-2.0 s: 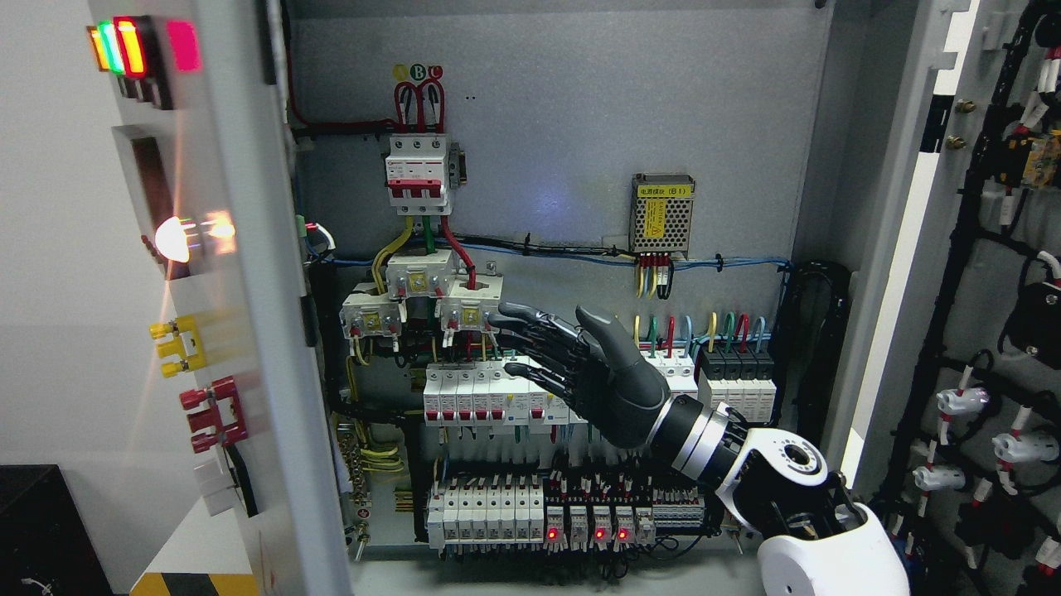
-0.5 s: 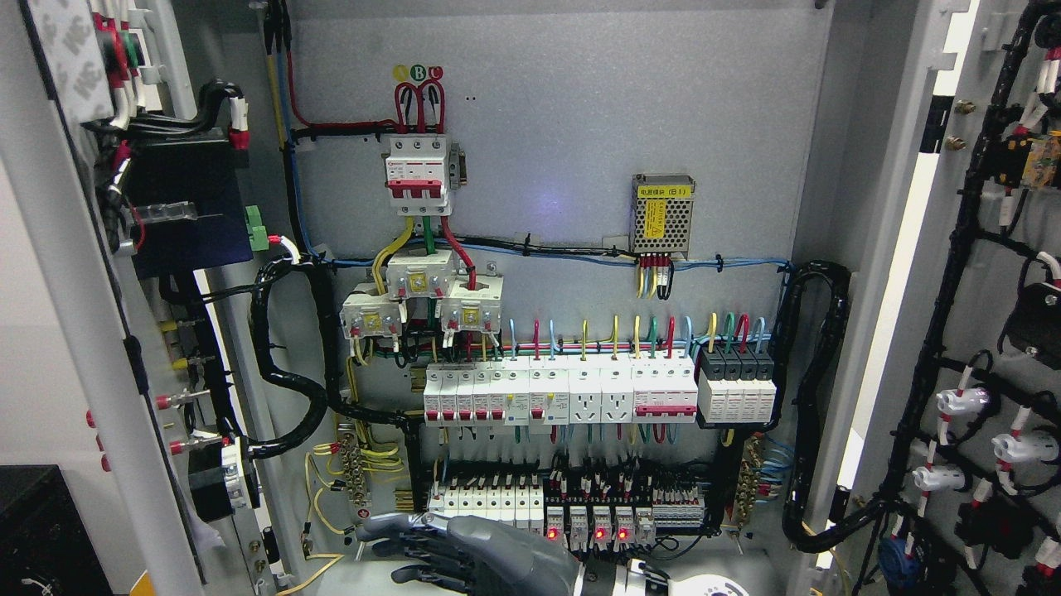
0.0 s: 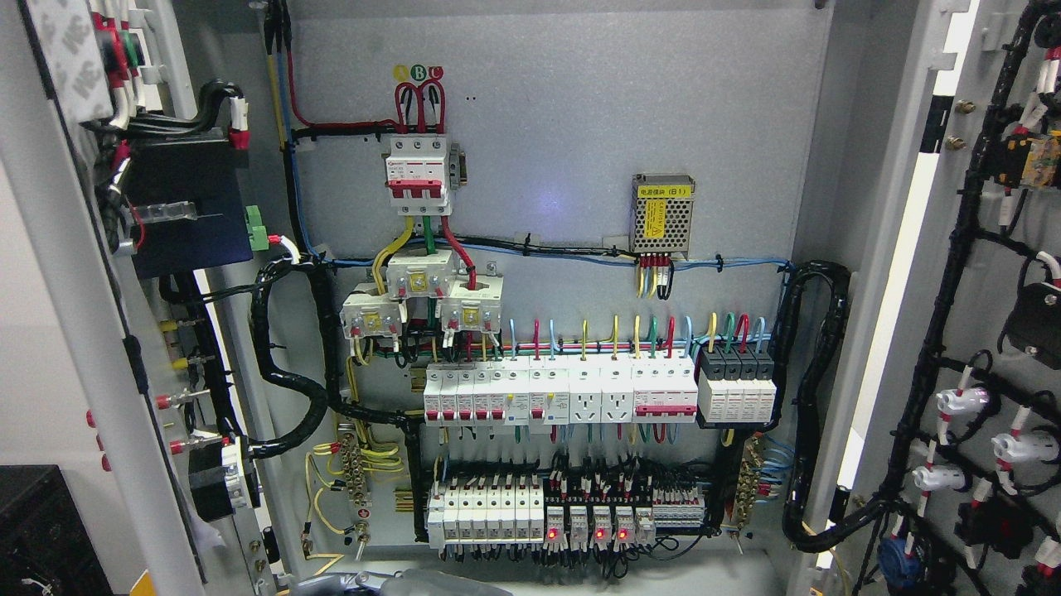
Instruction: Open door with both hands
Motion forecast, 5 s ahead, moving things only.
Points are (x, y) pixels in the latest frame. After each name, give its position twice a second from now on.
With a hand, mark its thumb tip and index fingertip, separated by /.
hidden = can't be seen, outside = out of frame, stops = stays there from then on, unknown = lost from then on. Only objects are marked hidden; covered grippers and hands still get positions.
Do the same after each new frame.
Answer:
grey cabinet door with indicator lights and black meter: (144, 290) (144, 290) (126, 295) (107, 299) stops
right robot hand: (385, 576)/(308, 584) outside outside outside outside (336, 578)/(268, 583) (481, 537)/(420, 523) (604, 543)/(536, 507) (694, 576)/(619, 525) outside outside

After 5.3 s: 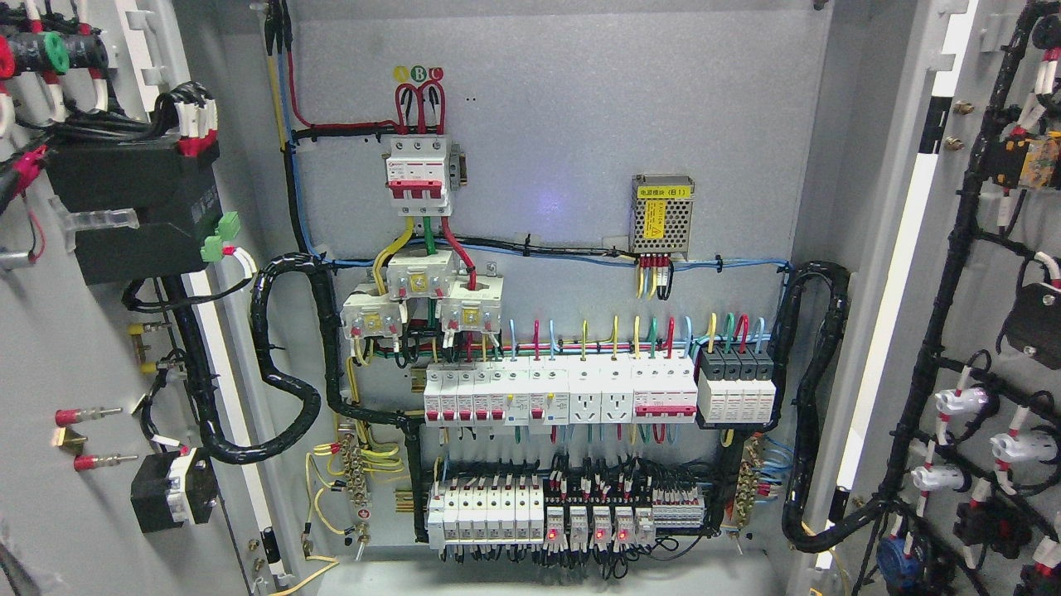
grey cabinet door with indicator lights and black meter: (100, 301) (100, 301) (100, 301) (100, 301) (100, 301) (97, 304) (94, 307) (91, 310) (87, 312) stops
left robot hand: outside outside outside (295, 594)/(347, 568) (246, 594)/(297, 556) (196, 589)/(243, 548) (140, 586)/(181, 548) (78, 589)/(119, 549) (14, 587)/(49, 546) (0, 593)/(14, 554) outside
right robot hand: outside outside (945, 594)/(884, 543) (983, 594)/(927, 546) (1006, 594)/(953, 542) (1024, 594)/(974, 549) (1054, 594)/(1016, 551) outside outside outside outside

